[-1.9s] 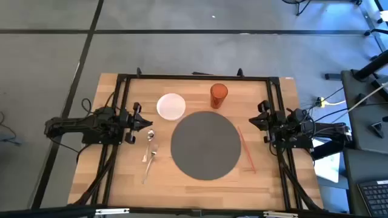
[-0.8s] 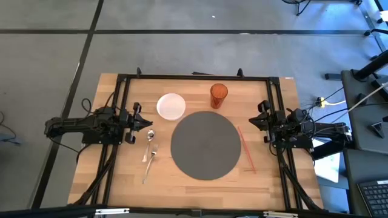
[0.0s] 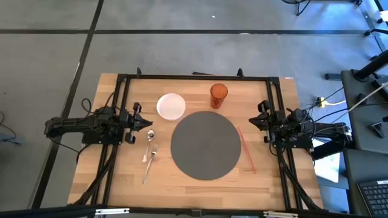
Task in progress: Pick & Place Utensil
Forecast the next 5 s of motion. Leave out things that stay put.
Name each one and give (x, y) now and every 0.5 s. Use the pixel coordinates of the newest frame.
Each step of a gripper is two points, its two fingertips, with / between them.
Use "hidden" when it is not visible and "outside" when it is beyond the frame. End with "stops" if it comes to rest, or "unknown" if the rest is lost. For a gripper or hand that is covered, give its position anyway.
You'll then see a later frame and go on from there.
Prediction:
robot's left gripper: (152, 123)/(152, 123) (152, 123)/(152, 123) (152, 123)/(152, 123) (152, 123)/(152, 123) (152, 123)/(152, 123) (148, 124)/(148, 124) (152, 114)/(152, 115) (150, 107)/(150, 107) (151, 104)/(151, 104) (152, 106)/(152, 106) (153, 108)/(153, 108)

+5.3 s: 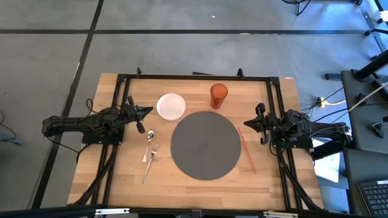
white bowl: (171, 107) (171, 107) (171, 107) (171, 107) (171, 107) (171, 107) (171, 106) (171, 102) (180, 109) (189, 118) (203, 131)
robot's left gripper: (153, 108)/(153, 108) (153, 107)/(153, 107) (152, 105)/(153, 105) (152, 100)/(153, 101) (167, 113)/(167, 117) (173, 113)/(174, 120) (173, 113)/(174, 120) (174, 115)/(174, 116) (178, 119)/(178, 119) (188, 136)/(188, 136) (199, 147)/(199, 147)

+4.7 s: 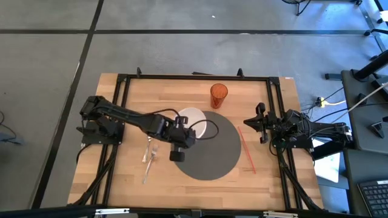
white bowl: (191, 123) (210, 136) (207, 144) stops
robot's left gripper: (189, 140)/(189, 141) (205, 153)/(205, 153) (202, 158)/(202, 159) (202, 160)/(201, 161) (204, 160)/(201, 166) (186, 133)/(185, 139) (157, 111)/(157, 112) (151, 125)/(151, 125) stops

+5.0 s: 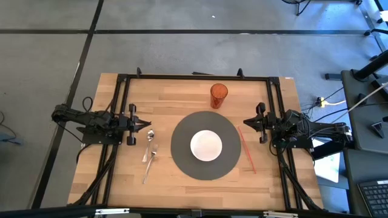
robot's right gripper: (244, 123)/(244, 122) (244, 122)/(244, 122) (251, 109)/(251, 108) (233, 98)/(233, 97) (223, 98)/(224, 93) (218, 102)/(219, 92) (219, 102)/(221, 92) (219, 101)/(221, 92) (221, 98)/(221, 97) (222, 102)/(222, 102) (227, 120)/(227, 120)

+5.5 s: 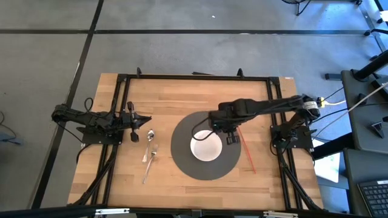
robot's right gripper: (224, 126)/(224, 126) (219, 124)/(219, 123) (223, 126)/(223, 125) (223, 127)/(223, 125) (220, 125)/(220, 121) (225, 109)/(226, 103) (240, 109)/(240, 109) (243, 125)/(243, 125) (241, 129)/(241, 128) (240, 131)/(240, 130) (244, 117)/(244, 117)

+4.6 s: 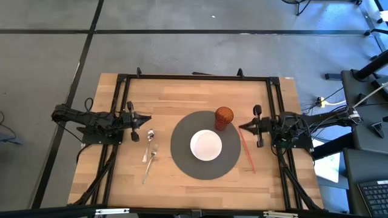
red straw: (247, 150) (247, 150) (247, 150) (247, 150) (247, 150) (247, 150) (250, 147) (248, 149) (244, 154) (231, 150) (226, 141)
robot's right gripper: (240, 127)/(240, 126) (246, 120)/(246, 120) (249, 134)/(250, 133) (246, 144)/(249, 139) (244, 146)/(248, 140) (243, 147)/(247, 141) (246, 144)/(247, 142) (244, 144)/(244, 144) (246, 155)/(246, 155) (224, 151)/(224, 151) (221, 142)/(221, 142)

